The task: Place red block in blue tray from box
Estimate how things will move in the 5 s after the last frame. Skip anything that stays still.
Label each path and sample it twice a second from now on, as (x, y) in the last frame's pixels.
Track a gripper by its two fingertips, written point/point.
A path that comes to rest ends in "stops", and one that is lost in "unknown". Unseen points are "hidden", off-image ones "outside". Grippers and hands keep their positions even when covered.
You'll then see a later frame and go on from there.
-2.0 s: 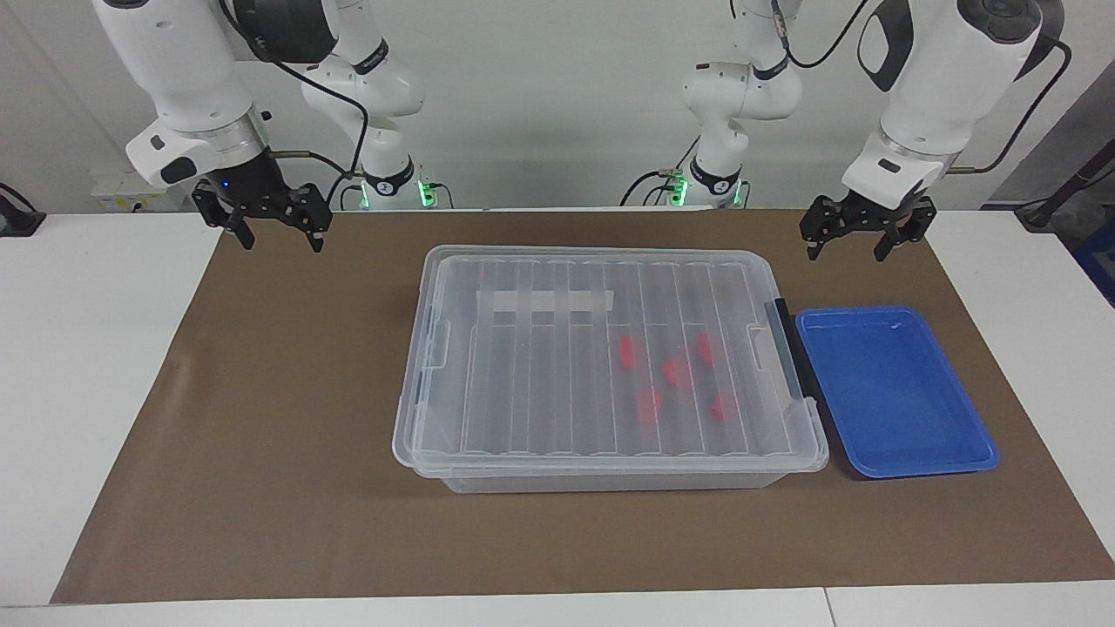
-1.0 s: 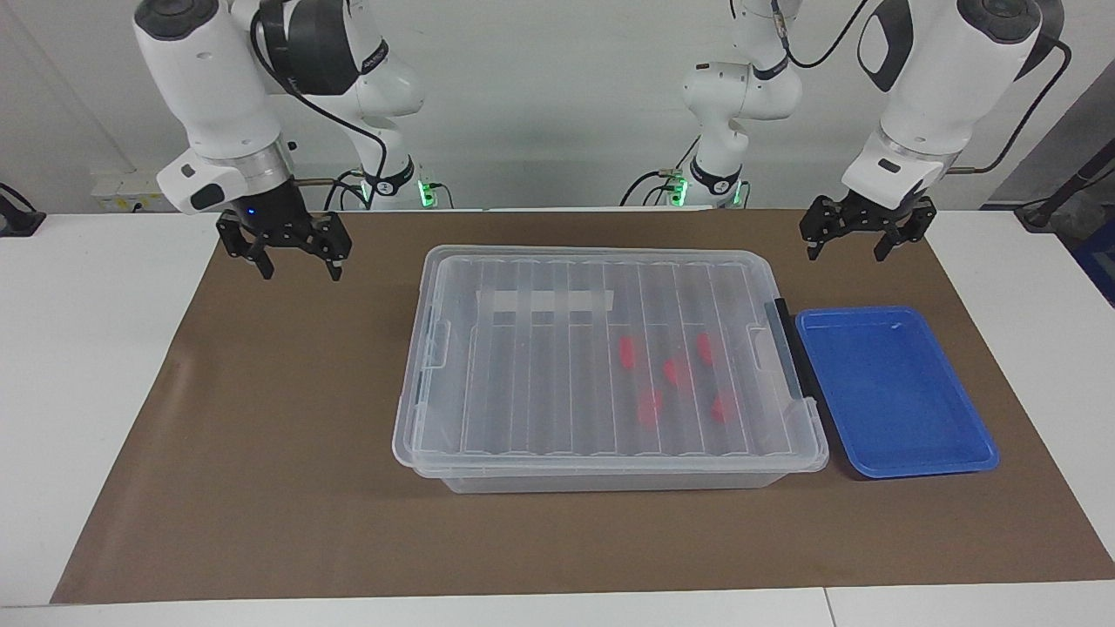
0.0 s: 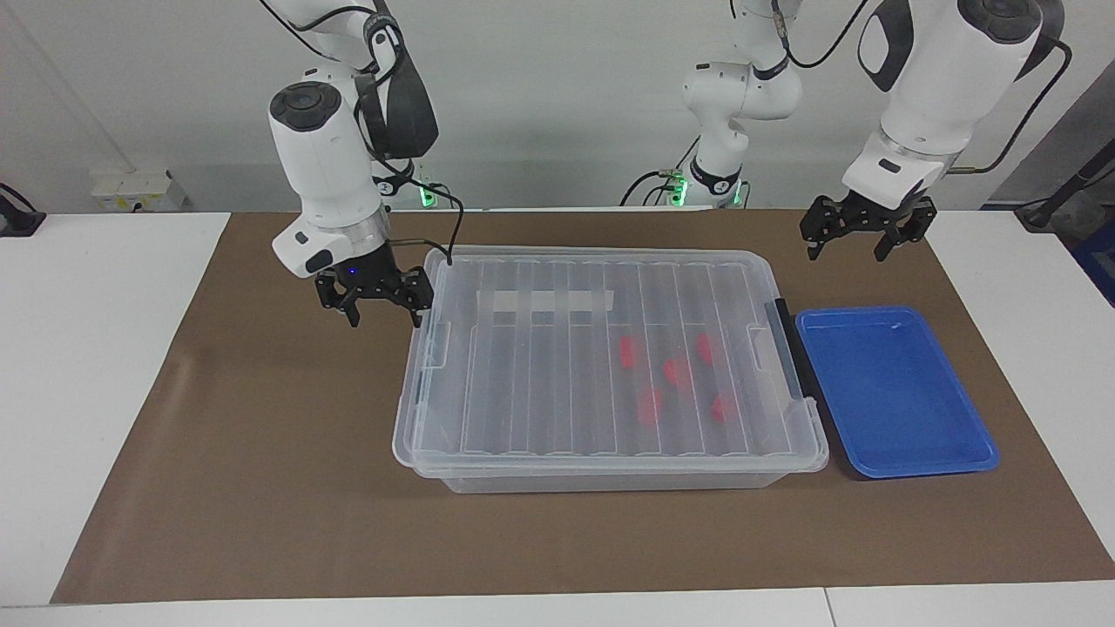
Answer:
clear plastic lid: (603, 352) (603, 352) (594, 352) (523, 352) (491, 352) (467, 352) (447, 350) (443, 350) stops
robot's left gripper: (817, 255)/(879, 255) (843, 256)/(904, 253) (795, 286)/(853, 280) (793, 303)/(848, 294) (715, 338)/(759, 321) (692, 346)/(730, 325) (689, 349)/(726, 328) (667, 370)/(706, 351) (662, 383)/(701, 365) (661, 386)/(698, 370) (667, 385)/(687, 376)
robot's right gripper: (367, 335)/(423, 335) (372, 345)/(427, 346) (347, 351)/(403, 349) (286, 360)/(344, 353) (255, 362)/(314, 352) (231, 362)/(291, 351) (211, 362)/(272, 349) (204, 361)/(265, 349) (199, 361)/(261, 348) (198, 347)/(261, 338) (247, 305)/(309, 303)

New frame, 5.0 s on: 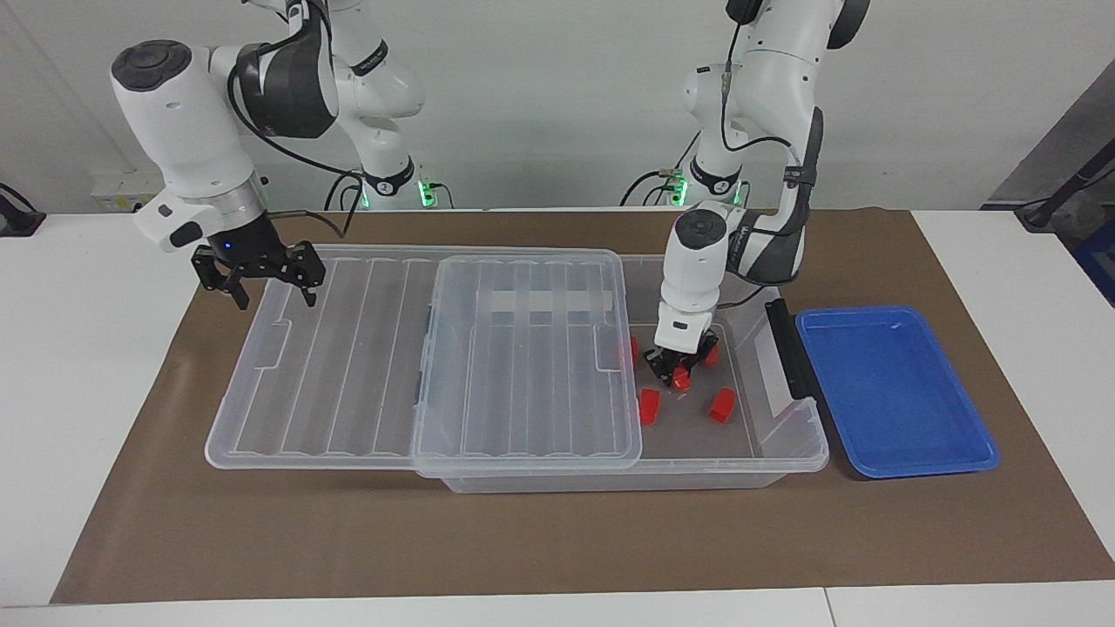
red block: (679, 376) (692, 371) (724, 344) (819, 306) (860, 321) (899, 339) (873, 359) (860, 377) stops
robot's left gripper: (667, 385)/(688, 376) (677, 380)/(693, 374) (710, 352)/(726, 344) (796, 306)/(816, 300) (919, 300)/(940, 299) (886, 340)/(906, 340) (861, 359)/(880, 359) (849, 379)/(867, 378) (845, 382)/(861, 381) (845, 382)/(861, 381) (850, 364)/(895, 363)
robot's right gripper: (245, 306)/(308, 303) (268, 275)/(332, 274) (260, 252)/(324, 254) (258, 253)/(323, 255) (262, 259)/(326, 261) (262, 261)/(326, 263) (263, 262)/(327, 263) (263, 261)/(328, 263) (264, 261)/(328, 263) (263, 261)/(327, 263) (253, 263)/(315, 266)

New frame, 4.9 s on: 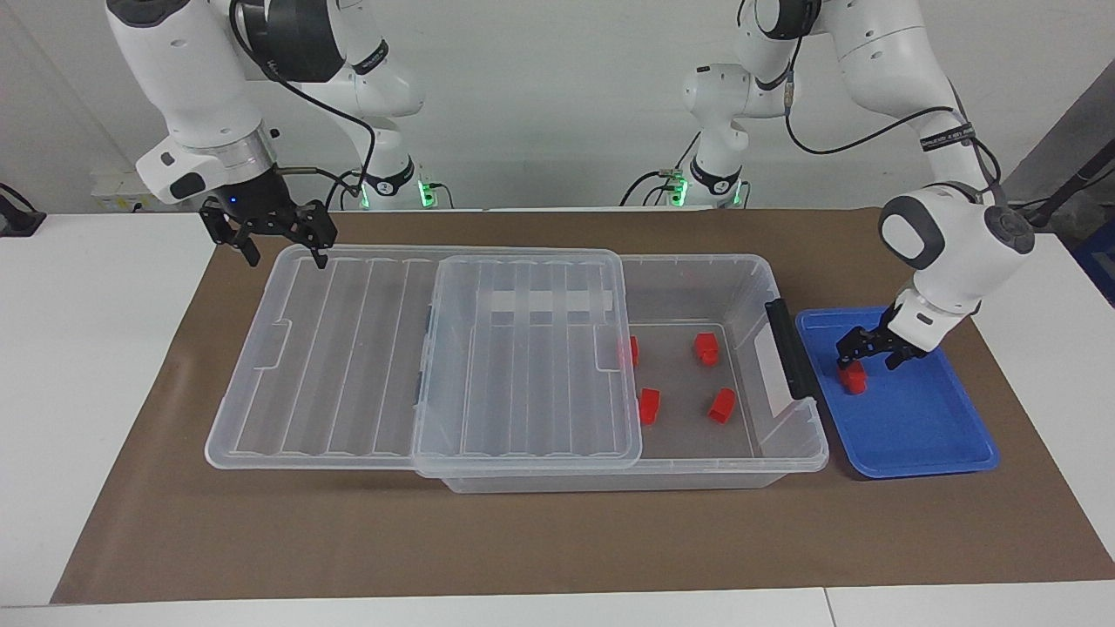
clear plastic lid: (437, 350) (437, 350) (437, 350) (443, 350) (462, 350) (493, 350) (548, 350) (576, 350) (593, 352) stops
robot's left gripper: (845, 367)/(888, 366) (859, 334)/(906, 336) (887, 268)/(939, 272) (837, 263)/(894, 264) (840, 263)/(897, 264) (827, 263)/(885, 265) (834, 262)/(892, 264) (834, 259)/(893, 261) (837, 258)/(895, 260) (823, 258)/(882, 261) (823, 258)/(882, 262)
robot's right gripper: (258, 261)/(321, 264) (218, 298)/(250, 301) (200, 346)/(201, 346) (225, 356)/(226, 356) (264, 359)/(265, 359) (299, 360)/(300, 360) (349, 356)/(350, 356) (379, 351)/(380, 351) (397, 347)/(398, 347) (403, 346)/(403, 346) (392, 343)/(403, 340)

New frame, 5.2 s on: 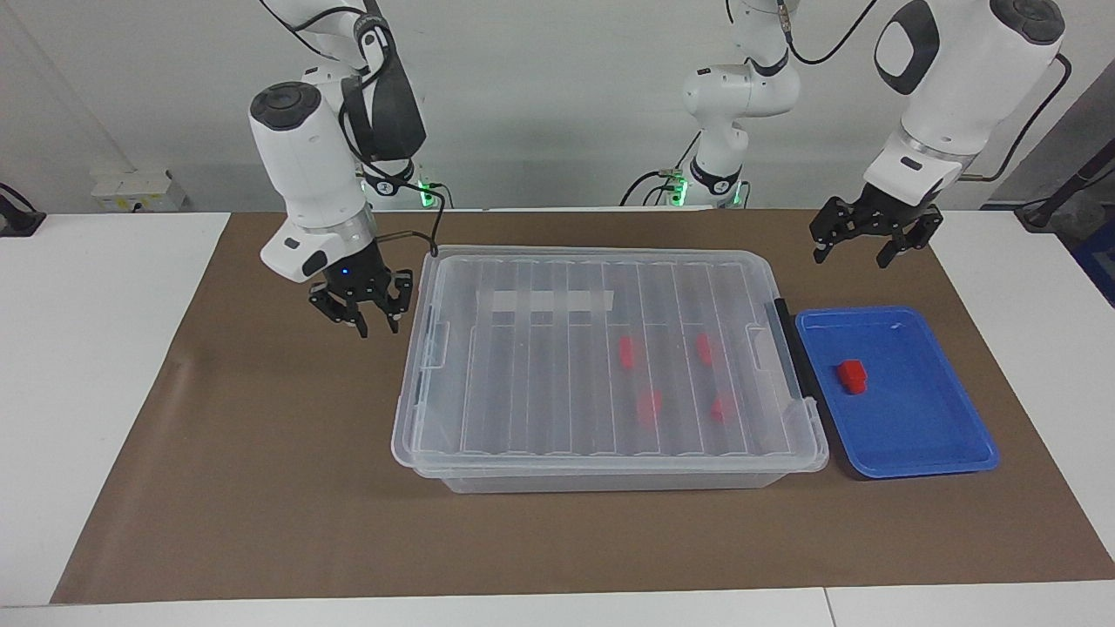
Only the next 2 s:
robot's right gripper: (363, 331)/(391, 327) (276, 295)/(336, 294) (245, 257)/(309, 258) (244, 252)/(309, 253) (250, 250)/(315, 251)

